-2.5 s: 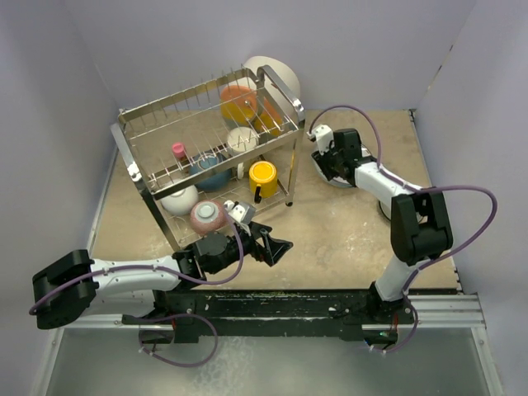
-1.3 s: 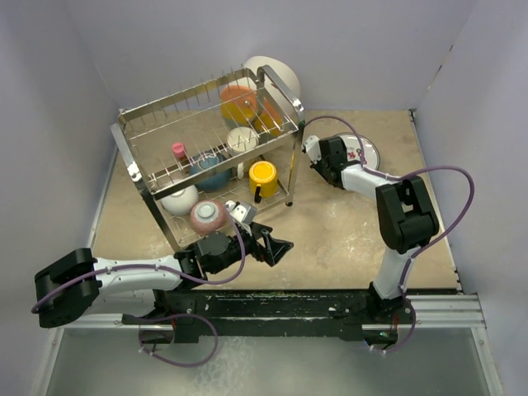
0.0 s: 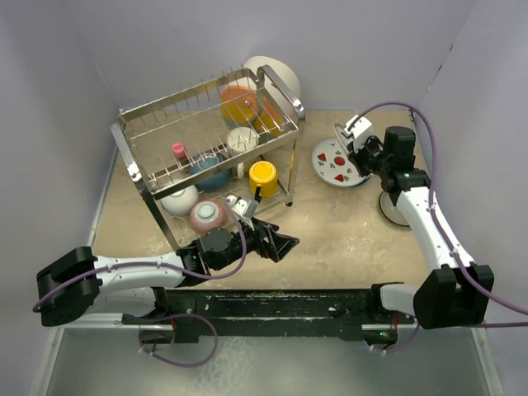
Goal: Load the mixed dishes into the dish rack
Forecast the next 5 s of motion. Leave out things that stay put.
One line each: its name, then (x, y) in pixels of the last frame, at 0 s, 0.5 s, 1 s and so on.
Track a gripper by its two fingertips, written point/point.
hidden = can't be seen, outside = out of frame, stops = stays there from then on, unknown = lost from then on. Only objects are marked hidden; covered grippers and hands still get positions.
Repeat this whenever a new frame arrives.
white plate with red characters: (347, 147) (345, 160) (340, 184) (331, 206) (322, 220) (320, 226) (321, 229) (322, 219) (324, 226) (319, 231) (316, 234)
robot's left gripper: (280, 227)/(298, 239) (285, 226)/(302, 234) (289, 228)/(305, 225) (291, 234)/(306, 221) (296, 238)/(311, 221) (299, 240)/(312, 223) (303, 239)/(309, 231) (306, 232)/(306, 232) (308, 236)/(308, 236) (297, 239)/(298, 238) (296, 238)/(297, 238)
robot's right gripper: (351, 156)/(352, 156) (351, 171)/(352, 171) (350, 198)/(350, 197) (344, 219)/(344, 218) (339, 234)/(339, 233) (335, 242)/(335, 241) (334, 245)/(334, 244) (334, 246)/(334, 245) (336, 259)/(330, 235) (334, 237)/(332, 208) (335, 201)/(346, 180)

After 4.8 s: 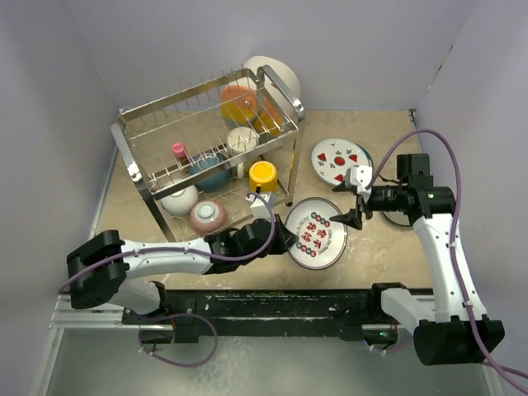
white plate with red characters: (316, 233) (317, 236) (316, 218) (314, 181) (299, 124) (253, 84) (194, 74) (167, 95) (138, 96) (136, 100) (137, 105)
robot's left gripper: (296, 237)/(296, 237) (296, 237)/(296, 237) (288, 227)/(288, 227) (286, 187)/(286, 187) (274, 123)/(274, 123) (228, 90)/(229, 90) (171, 87)/(172, 86) (146, 113)/(147, 112) (120, 112)/(120, 111) (122, 107)/(122, 107) (134, 119)/(135, 119)
robot's right gripper: (330, 217)/(333, 190) (345, 182)/(365, 170) (356, 169)/(380, 164) (358, 170)/(381, 166) stops

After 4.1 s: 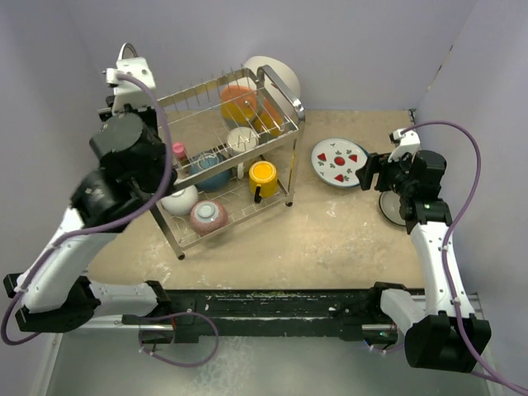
white plate with red characters: (134, 96) (136, 101) (138, 106) (144, 110) (146, 109) (144, 112) (142, 116) (144, 122) (149, 125) (147, 127) (137, 134)
robot's left gripper: (120, 110)/(120, 110) (124, 107)/(125, 107) (132, 121)/(133, 121) (136, 123)/(137, 122) (137, 121)/(138, 121) (129, 124)/(130, 124) (136, 130)/(137, 130) (135, 134)/(139, 133) (123, 139)/(155, 132) (113, 139)/(145, 130) (96, 143)/(129, 131)

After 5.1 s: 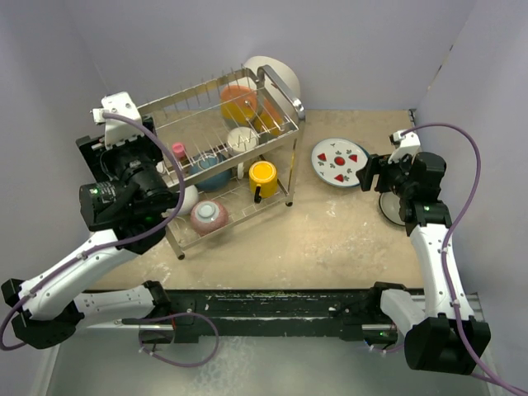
robot's left gripper: (95, 143)/(131, 131) (85, 135)/(133, 119) (85, 115)/(138, 102) (206, 76)/(260, 103) (315, 157)/(337, 186) (311, 208)/(326, 231) (292, 238)/(307, 254) (295, 233)/(308, 249) (292, 233)/(307, 247) (289, 231)/(305, 241) (288, 230)/(304, 230)
robot's right gripper: (359, 172)/(382, 168) (354, 173)/(377, 167) (344, 187)/(364, 174) (340, 190)/(361, 172) (345, 177)/(368, 161) (337, 176)/(355, 156) (326, 184)/(336, 166) (325, 185)/(332, 174) (328, 180)/(329, 179) (330, 178)/(330, 177) (338, 172)/(339, 171)

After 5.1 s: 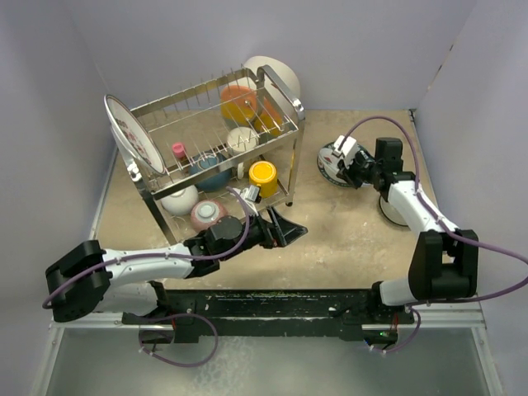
watermelon pattern plate: (346, 163) (343, 173) (340, 184) (337, 194) (338, 199) (336, 202) (333, 205) (336, 204) (341, 213) (337, 235) (326, 245)
robot's left gripper: (289, 230)/(305, 229) (289, 232)/(306, 223) (289, 236)/(306, 224) (291, 243)/(308, 229) (305, 236)/(321, 221) (314, 226)/(327, 208) (318, 219)/(324, 208) (324, 216)/(325, 215) (326, 222)/(327, 221) (320, 242)/(322, 242) (309, 247)/(311, 248)
robot's right gripper: (337, 174)/(338, 173) (337, 177)/(338, 176) (338, 196)/(338, 195) (336, 209)/(336, 208) (336, 214)/(336, 213) (335, 219)/(335, 218) (334, 225)/(334, 224) (334, 231)/(334, 230) (336, 236)/(332, 220) (334, 208)/(338, 182) (353, 175)/(371, 167)

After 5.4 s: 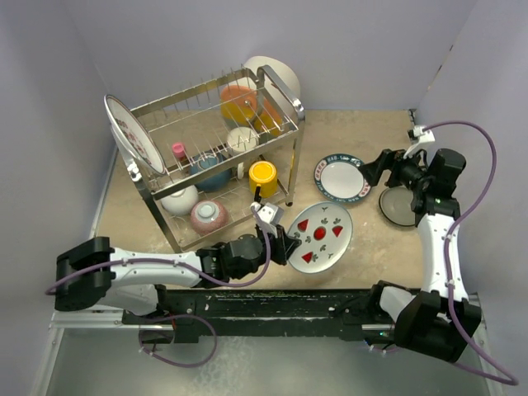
watermelon pattern plate: (319, 238) (325, 225) (353, 169) (327, 114) (247, 66) (202, 72) (160, 80) (155, 91) (158, 99) (159, 102) (145, 103)
robot's left gripper: (298, 239)/(300, 240) (299, 225)/(301, 226) (320, 172)/(322, 174) (299, 118)/(302, 119) (229, 83)/(233, 83) (184, 79)/(188, 78) (156, 91)/(160, 90) (147, 102)/(151, 101) (154, 110)/(157, 109) (154, 112)/(158, 112) (140, 113)/(143, 112)
robot's right gripper: (361, 166)/(385, 162) (366, 163)/(391, 163) (368, 162)/(393, 162) stops

